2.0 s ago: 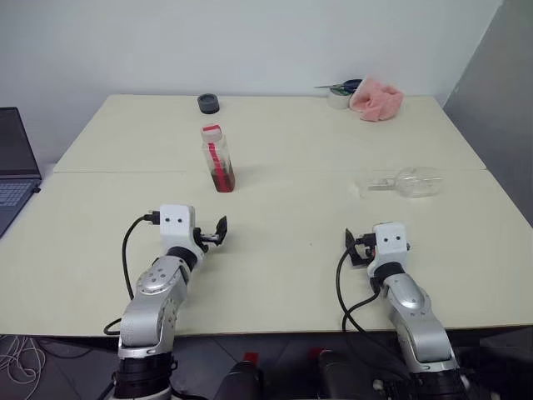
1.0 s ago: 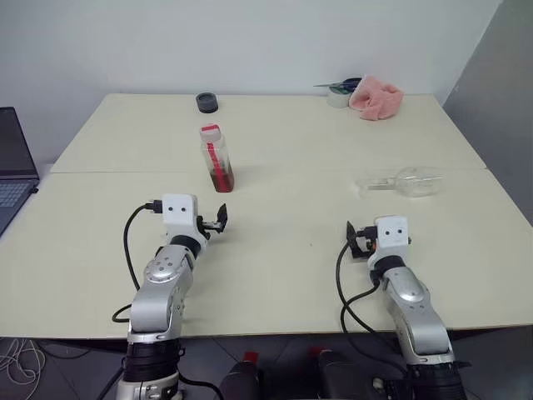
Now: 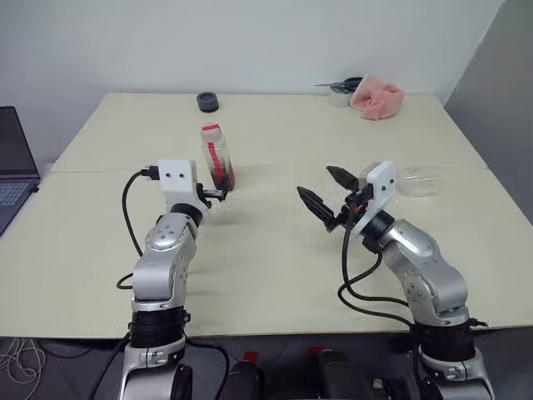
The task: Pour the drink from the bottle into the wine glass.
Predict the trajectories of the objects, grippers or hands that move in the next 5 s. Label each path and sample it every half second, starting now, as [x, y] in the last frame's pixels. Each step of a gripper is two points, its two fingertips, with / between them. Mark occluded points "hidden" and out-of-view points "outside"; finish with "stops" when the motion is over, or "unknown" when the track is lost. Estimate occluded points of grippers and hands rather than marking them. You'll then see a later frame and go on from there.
clear drink bottle with red stripe: [218, 161] [218, 161] [220, 157] [219, 160] [219, 160] [219, 160] [220, 161] [227, 165] [277, 168] [286, 181] [288, 183]
white bottle cap with red stripe: [211, 132] [211, 132] [212, 126] [212, 130] [212, 130] [212, 130] [212, 130] [226, 134] [273, 131] [287, 145] [291, 147]
left gripper: [174, 174]/[226, 173] [168, 155]/[222, 153] [172, 142]/[224, 140] [176, 142]/[228, 140] [187, 140]/[238, 140] [192, 142]/[236, 142] [198, 142]/[229, 141] [212, 143]/[239, 148] [270, 148]/[290, 162] [281, 159]/[301, 174] [284, 157]/[305, 173]
right gripper: [297, 187]/[326, 167] [279, 179]/[306, 158] [281, 171]/[308, 150] [285, 163]/[313, 143] [288, 161]/[316, 142] [289, 160]/[318, 141] [289, 159]/[317, 141] [291, 155]/[321, 137] [252, 142]/[281, 118] [259, 144]/[283, 121] [266, 145]/[292, 122]

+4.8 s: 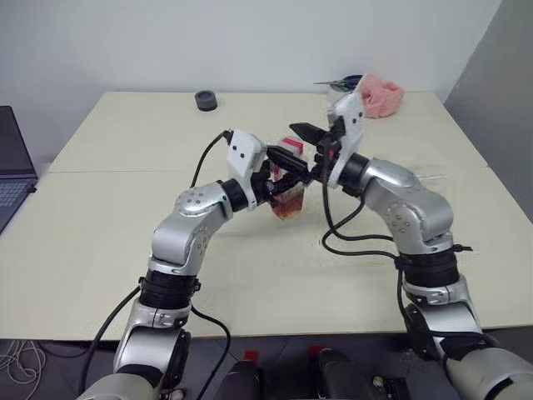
clear drink bottle with red stripe: [288, 182] [289, 183] [293, 183] [298, 184] [301, 191] [302, 194] [301, 191] [300, 192] [299, 203] [303, 211] [294, 204]
white bottle cap with red stripe: [291, 147] [292, 148] [296, 147] [302, 147] [302, 152] [301, 156] [300, 153] [301, 153] [303, 166] [307, 174] [295, 169]
left gripper: [283, 159]/[303, 174] [285, 155]/[309, 172] [289, 155]/[313, 172] [295, 155]/[320, 173] [299, 161]/[322, 181] [300, 165]/[323, 186] [298, 164]/[320, 185] [297, 166]/[319, 186] [301, 176]/[320, 198] [307, 183]/[325, 207] [297, 177]/[316, 198]
right gripper: [263, 148]/[289, 125] [271, 142]/[297, 118] [273, 139]/[293, 122] [277, 138]/[291, 126] [278, 160]/[284, 133] [288, 181]/[293, 141] [274, 167]/[294, 131] [270, 156]/[293, 131] [278, 167]/[290, 147] [284, 180]/[288, 159] [294, 195]/[301, 161]

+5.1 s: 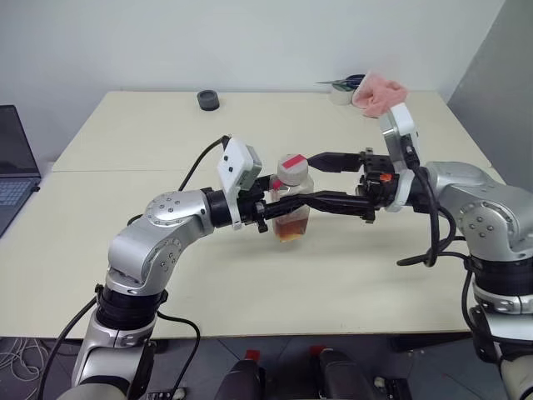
right gripper: [296, 198]/[305, 161] [270, 183]/[291, 146] [270, 175]/[287, 146] [271, 167]/[282, 146] [277, 178]/[284, 149] [281, 189]/[290, 149] [262, 170]/[281, 130] [266, 165]/[287, 127] [284, 163]/[304, 127] [293, 159]/[313, 123] [282, 164]/[298, 131]

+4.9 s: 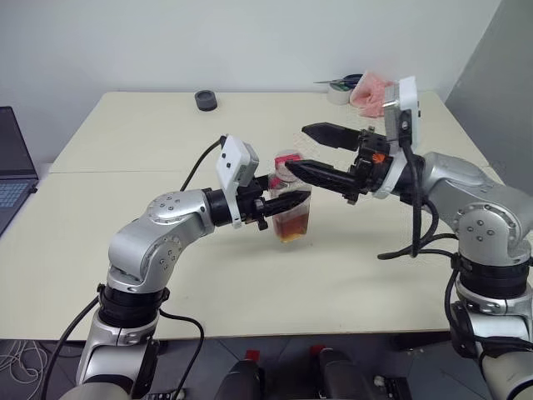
clear drink bottle with red stripe: [291, 201] [291, 202] [287, 192] [289, 195] [291, 202] [292, 202] [294, 202] [288, 193] [237, 160] [202, 157] [200, 169]
white bottle cap with red stripe: [289, 163] [290, 164] [287, 154] [297, 129] [328, 131] [357, 169] [380, 218] hidden [386, 227] stops
left gripper: [290, 173]/[311, 193] [291, 174]/[311, 195] [287, 165]/[309, 185] [289, 168]/[310, 188] [292, 174]/[312, 195] [293, 174]/[313, 195] [295, 175]/[315, 196] [287, 167]/[309, 185] [225, 137]/[253, 145] [181, 139]/[211, 138] [177, 153]/[208, 150]
right gripper: [284, 163]/[301, 128] [273, 166]/[285, 143] [264, 158]/[274, 136] [275, 133]/[285, 111] [307, 131]/[320, 114] [338, 164]/[357, 154] [363, 209]/[389, 204] [339, 220]/[368, 201] [304, 189]/[326, 156] [281, 171]/[303, 139] [273, 173]/[295, 144]

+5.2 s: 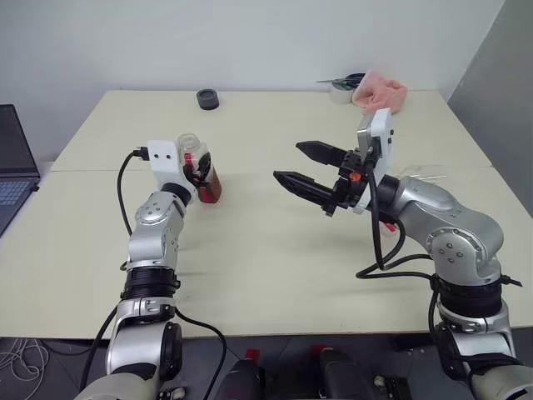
clear drink bottle with red stripe: [200, 170] [200, 170] [200, 170] [198, 171] [197, 172] [193, 173] [187, 175] stops
white bottle cap with red stripe: [389, 227] [388, 227] hidden hidden [384, 227] [381, 226] [376, 224] stops
clear wine glass: [402, 182] [402, 182] [402, 182] [402, 181] [401, 179] [397, 178] [391, 177] [386, 175] [386, 175] [386, 174] [387, 167]
left gripper: [177, 154]/[209, 152] [163, 167]/[216, 166] [165, 212]/[217, 212] [210, 200]/[249, 212] [256, 187]/[282, 212] [269, 186]/[294, 214] [270, 185]/[295, 213] [271, 183]/[296, 212] [272, 185]/[297, 213] [274, 187]/[299, 215] [277, 188]/[301, 216]
right gripper: [273, 173]/[296, 144] [274, 171]/[297, 143] [285, 189]/[308, 164] [337, 189]/[347, 167] [389, 188]/[387, 170] [390, 186]/[385, 167] [383, 185]/[379, 162] [376, 183]/[372, 157] [375, 182]/[373, 162] [374, 180]/[373, 168] [373, 169]/[373, 162]

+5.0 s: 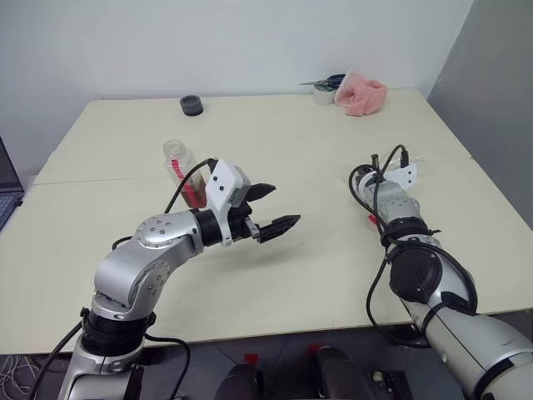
clear drink bottle with red stripe: [185, 175] [179, 176] [192, 173] [201, 172] [191, 173] [195, 173] [195, 173] [195, 172] [195, 172] [196, 172] [200, 170]
white bottle cap with red stripe: [375, 222] hidden [380, 224] [386, 227] [379, 224] [381, 225] [381, 225] hidden hidden hidden hidden
clear wine glass: [387, 167] [324, 118] [286, 158] [306, 171] [269, 164] [273, 165] [273, 165] [275, 166] [276, 167] [278, 168] [281, 167]
left gripper: [277, 188]/[301, 216] [242, 207]/[267, 233] [227, 227]/[257, 251] [229, 233]/[260, 256] [209, 229]/[242, 248] [192, 231]/[228, 248] [198, 216]/[235, 233] [190, 214]/[226, 229] [175, 211]/[212, 222] [161, 207]/[198, 215] [166, 193]/[202, 202]
right gripper: [373, 169]/[373, 162] [315, 139]/[322, 138] [285, 179]/[291, 177] [301, 190]/[307, 188] [269, 185]/[276, 182] [272, 185]/[279, 182] [270, 186]/[284, 180] [274, 195]/[296, 179] [285, 204]/[305, 182] [296, 213]/[314, 184] [285, 208]/[301, 173]

